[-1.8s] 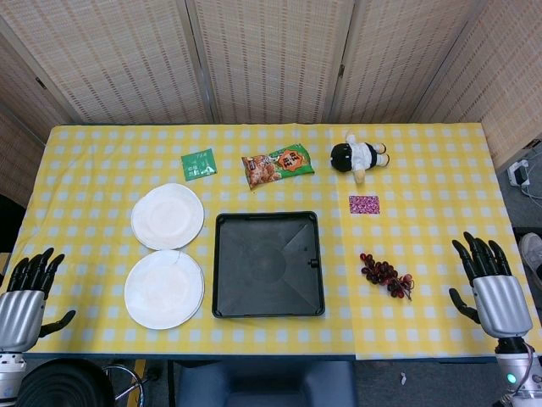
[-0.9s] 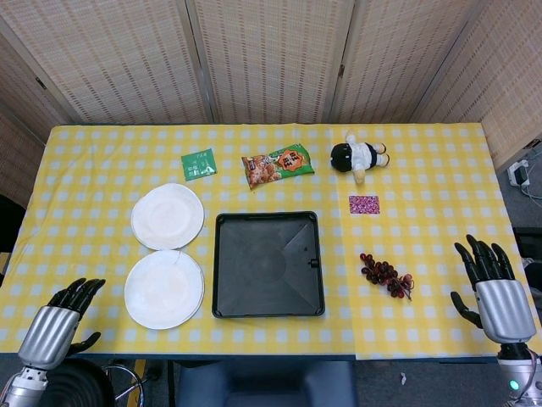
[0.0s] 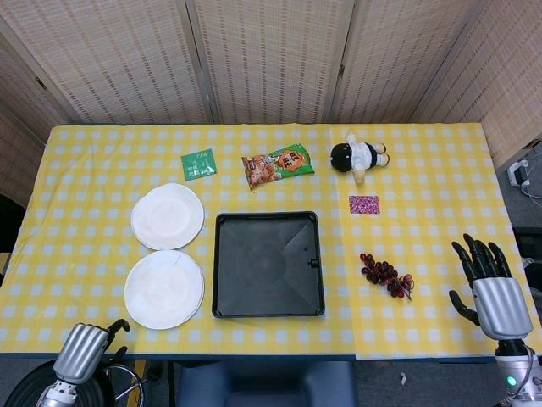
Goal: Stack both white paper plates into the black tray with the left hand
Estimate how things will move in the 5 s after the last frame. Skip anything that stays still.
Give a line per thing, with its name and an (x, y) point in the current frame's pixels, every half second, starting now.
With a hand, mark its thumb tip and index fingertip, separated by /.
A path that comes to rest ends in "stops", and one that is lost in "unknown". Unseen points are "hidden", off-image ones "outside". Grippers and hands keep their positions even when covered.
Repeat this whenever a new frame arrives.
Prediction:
white paper plate: (164, 289) (164, 289) (164, 289) (164, 289) (165, 288) (163, 283) (154, 274) (189, 268) (236, 266) (263, 264) (271, 260)
left robot hand: (126, 348)/(129, 329) (137, 342)/(140, 325) (146, 336)/(149, 320) (149, 330)/(153, 314) (150, 325)/(153, 311) (148, 318)/(148, 311) (138, 313)/(138, 305) (169, 306)/(171, 297) (211, 300)/(216, 291) (238, 294)/(244, 285) (249, 286)/(254, 279)
right robot hand: (451, 291)/(453, 242) (451, 290)/(453, 241) (452, 289)/(454, 240) (452, 289)/(454, 240) (449, 291)/(450, 242) (448, 291)/(448, 242) (445, 294)/(444, 245) (446, 294)/(445, 245) (453, 293)/(455, 244) (472, 293)/(479, 243) (484, 291)/(493, 240)

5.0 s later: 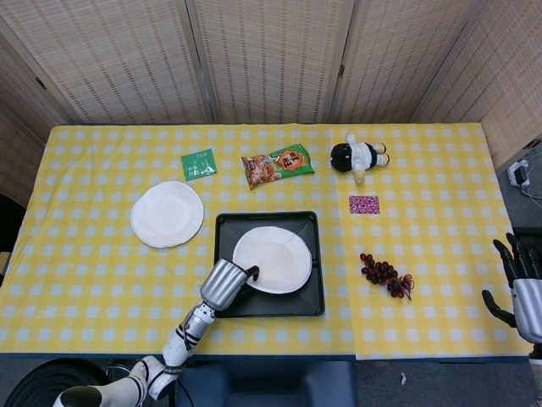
white paper plate: (168, 214) (168, 214) (168, 214) (168, 214) (168, 214) (168, 214) (168, 214) (168, 214) (167, 215) (175, 217) (186, 221)
left robot hand: (250, 286)/(255, 279) (251, 293)/(272, 254) (242, 301)/(265, 257) (201, 270)/(209, 251) (177, 257)/(180, 243) (170, 253)/(173, 238) (171, 249)/(174, 236) (171, 247)/(173, 235) stops
right robot hand: (484, 291)/(494, 240) (480, 293)/(489, 242) (474, 296)/(482, 246) (470, 297)/(476, 247) (471, 296)/(478, 245) (472, 295)/(478, 245) (472, 295)/(478, 246) (473, 295)/(481, 245) (473, 295)/(480, 245) (468, 299)/(472, 249) (462, 304)/(464, 254)

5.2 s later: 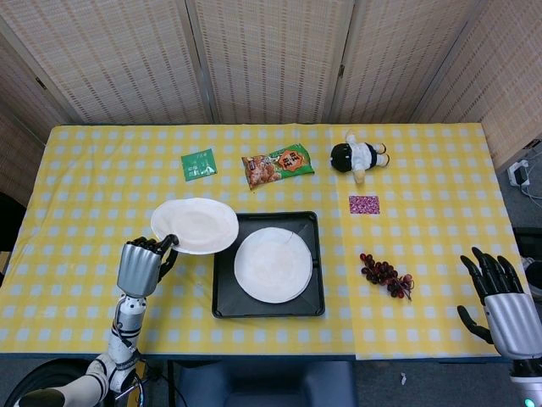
white paper plate: (195, 226) (235, 249) (264, 258) (274, 257) (279, 252) (279, 249) (280, 257) (279, 260) stops
left robot hand: (175, 249)/(177, 243) (213, 272)/(217, 265) (245, 278)/(249, 270) (256, 275)/(260, 268) (262, 268)/(265, 261) (262, 266)/(265, 259) (266, 278)/(279, 246) (250, 288)/(270, 251) (213, 278)/(225, 236) (133, 287)/(129, 236) (85, 307)/(69, 252)
right robot hand: (459, 306)/(462, 256) (456, 310)/(456, 259) (457, 309)/(457, 259) (464, 307)/(466, 256) (473, 307)/(478, 255) (473, 307)/(479, 255) (472, 308)/(477, 256) (468, 309)/(473, 258) (463, 309)/(465, 258) (451, 308)/(451, 257) (447, 306)/(446, 256)

